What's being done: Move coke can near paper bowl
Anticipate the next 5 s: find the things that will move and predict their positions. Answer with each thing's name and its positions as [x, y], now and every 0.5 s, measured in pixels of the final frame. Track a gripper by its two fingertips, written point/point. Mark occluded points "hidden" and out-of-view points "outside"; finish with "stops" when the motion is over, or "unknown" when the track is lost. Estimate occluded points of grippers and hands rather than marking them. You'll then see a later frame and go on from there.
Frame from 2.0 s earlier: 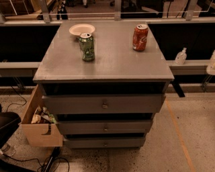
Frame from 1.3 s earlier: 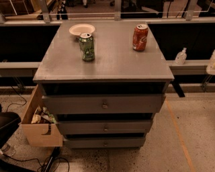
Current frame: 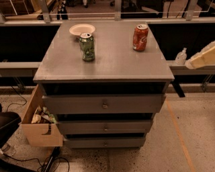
robot gripper: [187, 65]/[188, 62] [178, 43]/[179, 41] [175, 35]/[176, 32] [175, 33]/[175, 31] [167, 29]/[168, 27] [155, 25]/[156, 23] [145, 27]/[147, 25] [139, 31]/[143, 28] [133, 35]/[139, 31] stops

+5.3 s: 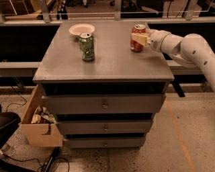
red coke can: [138, 38] [136, 36] [134, 35] [131, 25] [126, 20] [120, 18] [113, 19] [108, 21] [105, 23] [103, 25] [103, 25]
robot gripper: [132, 36]/[140, 31] [131, 35]/[139, 30] [129, 34]/[137, 28] [126, 24]/[134, 18] [121, 19]/[129, 13] [114, 17]/[123, 12] [107, 18]/[116, 13] [103, 20]/[111, 15] [100, 22]/[108, 17] [98, 23]/[106, 18] [97, 23]/[105, 18]

